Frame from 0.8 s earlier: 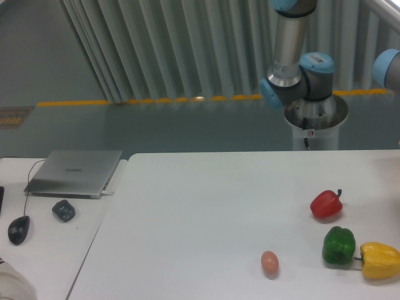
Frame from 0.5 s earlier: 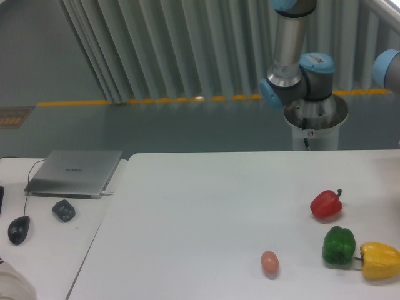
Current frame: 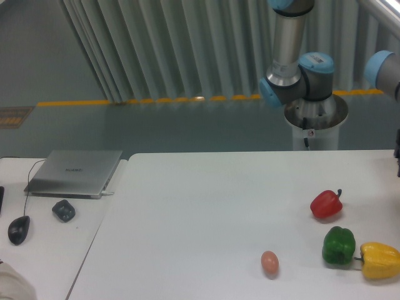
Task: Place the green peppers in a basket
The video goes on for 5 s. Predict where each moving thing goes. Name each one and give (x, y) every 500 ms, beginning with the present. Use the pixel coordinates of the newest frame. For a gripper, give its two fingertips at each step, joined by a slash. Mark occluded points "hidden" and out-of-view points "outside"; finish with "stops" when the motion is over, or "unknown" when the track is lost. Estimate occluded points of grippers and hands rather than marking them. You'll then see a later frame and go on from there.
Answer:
gripper: outside (397, 200)/(370, 178) (372, 209)/(343, 189) (357, 216)/(327, 198) (353, 236)/(321, 218) (346, 247)/(316, 227) (347, 250)/(317, 230) (350, 253)/(319, 233) (355, 253)/(325, 234) (349, 250)/(333, 240) (341, 245)/(327, 236)

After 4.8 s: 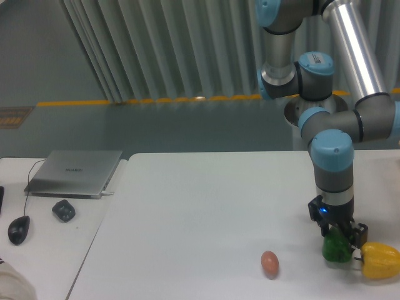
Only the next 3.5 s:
green bell pepper: (338, 244) (339, 233) (340, 226) hidden hidden hidden hidden hidden
gripper: (348, 248)/(333, 239) (336, 237)/(321, 229) (367, 224)/(351, 216) outside outside outside outside outside

